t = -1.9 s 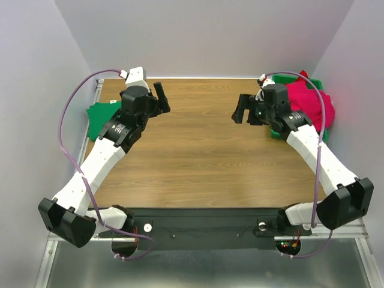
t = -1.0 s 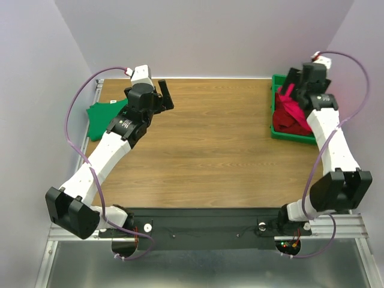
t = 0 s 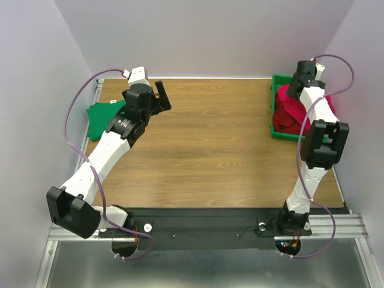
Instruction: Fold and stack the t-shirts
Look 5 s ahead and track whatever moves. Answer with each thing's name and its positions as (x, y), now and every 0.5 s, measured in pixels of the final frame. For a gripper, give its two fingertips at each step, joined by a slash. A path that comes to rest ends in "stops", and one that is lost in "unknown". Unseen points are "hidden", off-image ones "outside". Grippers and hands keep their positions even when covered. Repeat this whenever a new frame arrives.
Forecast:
bright pink t-shirt: (307, 105) (309, 104) (317, 96) (315, 76) (234, 74) (210, 119) (205, 132) (205, 132) (206, 132) (207, 130) (208, 129)
robot's left gripper: (146, 103)/(167, 98) (146, 104)/(167, 99) (145, 103)/(166, 97) (147, 100)/(168, 95) (141, 97)/(163, 93) (136, 110)/(158, 106) (145, 134)/(165, 133) (149, 149)/(169, 148) (156, 154)/(172, 153) (162, 153)/(175, 153) (162, 152)/(176, 153)
robot's right gripper: (296, 95)/(312, 102) (302, 101)/(303, 101) (327, 71)/(327, 72) (335, 30)/(336, 30) (254, 25)/(254, 25) (231, 124)/(246, 125) (200, 154)/(214, 150) (205, 162)/(218, 158) (209, 162)/(217, 159) (207, 159)/(214, 157) (205, 158)/(212, 156)

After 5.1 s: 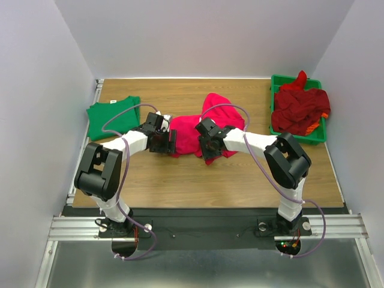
bright pink t-shirt: (209, 129) (209, 128) (206, 129) (201, 130) (210, 148) stops
robot's left gripper: (163, 151)/(177, 152) (173, 149)/(174, 149) (168, 132)/(168, 132) (148, 105)/(148, 105) (146, 118)/(162, 115) (160, 136)/(174, 136) (163, 136)/(175, 136) (167, 136)/(176, 136) (173, 135)/(175, 135) stops
robot's right gripper: (205, 158)/(211, 156) (207, 156)/(210, 156) (227, 143)/(227, 143) (274, 110)/(275, 110) (265, 138)/(267, 138) (249, 145)/(267, 148) (250, 142)/(268, 147) (250, 141)/(267, 146) (252, 140)/(270, 146) (250, 139)/(268, 146) (248, 134)/(264, 141)

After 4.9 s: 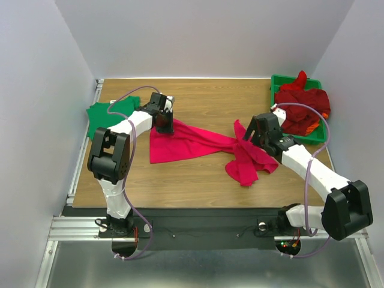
bright pink t-shirt: (210, 148) (210, 148) (210, 148) (210, 145) (211, 135) (198, 120) (223, 97) (244, 94) (247, 99) (231, 75) (215, 52)
robot's left gripper: (173, 133)/(174, 133) (172, 134)/(173, 134) (171, 135)/(172, 135) (167, 133)/(168, 133) (149, 108)/(150, 108) (139, 80)/(140, 80) (129, 62)/(130, 62) (116, 53)/(117, 53) (125, 50)/(126, 50) (146, 68)/(147, 68) (134, 45)/(135, 44)
robot's right gripper: (248, 134)/(264, 141) (248, 134)/(261, 141) (245, 138)/(254, 142) (252, 137)/(252, 138) (275, 105)/(275, 105) (283, 83)/(283, 83) (317, 47)/(318, 47) (370, 27)/(371, 27) outside (268, 37)/(269, 37) (290, 8)/(291, 8)

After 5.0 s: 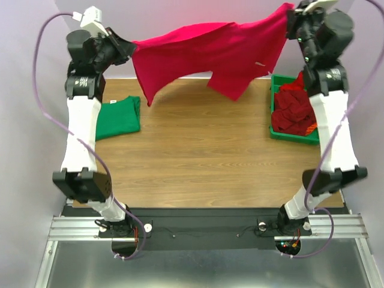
bright pink t-shirt: (215, 52) (235, 73) (235, 112) (218, 138) (210, 150) (210, 150) (210, 150) (210, 148) (209, 138) stops
robot's left gripper: (134, 45)/(135, 44) (110, 40)/(112, 40) (118, 52)/(119, 52) (131, 100)/(143, 89) (134, 86)/(149, 77) (146, 122)/(162, 115) (151, 132)/(166, 126) (152, 123)/(167, 117) (155, 105)/(169, 100) (152, 103)/(167, 98) (154, 133)/(171, 130)
robot's right gripper: (290, 8)/(291, 8) outside outside (239, 63)/(253, 62) (245, 58)/(266, 57) (226, 108)/(245, 108) (227, 118)/(245, 120) (223, 119)/(240, 120) (216, 105)/(233, 107) (217, 97)/(234, 98) (225, 117)/(244, 118)

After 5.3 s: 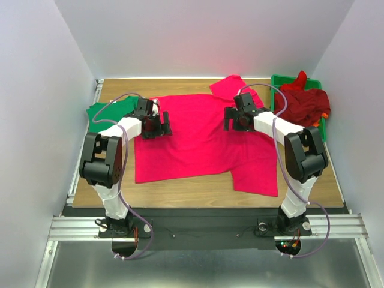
bright pink t-shirt: (208, 135) (207, 130) (206, 120) (206, 116) stops
robot's left gripper: (155, 137)/(172, 134) (158, 127)/(175, 123) (162, 111)/(178, 107) (147, 112)/(165, 107) (134, 143)/(152, 135) (134, 151)/(146, 143) (139, 154)/(149, 148) (140, 153)/(146, 149) (140, 153)/(146, 149) (143, 152)/(144, 152) (142, 152)/(143, 151)
robot's right gripper: (227, 128)/(246, 129) (223, 125)/(241, 126) (224, 107)/(240, 110) (223, 104)/(240, 106) (233, 113)/(251, 116) (237, 128)/(255, 133) (238, 131)/(256, 137) (242, 136)/(259, 143) (246, 148)/(264, 155) (249, 157)/(267, 164) (250, 160)/(265, 165)

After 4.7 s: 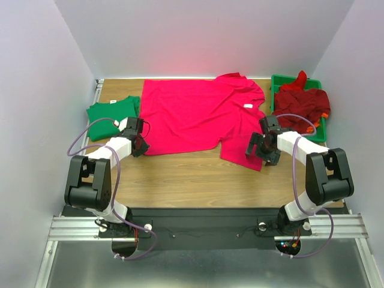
bright pink t-shirt: (206, 116) (205, 117) (205, 118) (206, 121) (207, 126) (206, 128) (205, 123) (205, 118) (205, 115) stops
robot's left gripper: (142, 152)/(144, 151) (142, 153)/(143, 152) (141, 154)/(142, 153) (139, 153)/(140, 152) (136, 158)/(138, 157) (136, 162)/(137, 162) (140, 140)/(141, 139) (141, 134)/(142, 133) (138, 126)/(139, 126) (139, 125)/(140, 124) (139, 123)/(140, 123)
robot's right gripper: (249, 157)/(267, 164) (253, 162)/(263, 165) (256, 165)/(256, 165) (261, 159)/(261, 159) (269, 169)/(269, 169) (267, 157)/(267, 157) (257, 126)/(257, 126) (257, 110)/(257, 110) (258, 107)/(258, 107) (261, 102)/(261, 102) (263, 104)/(263, 104)

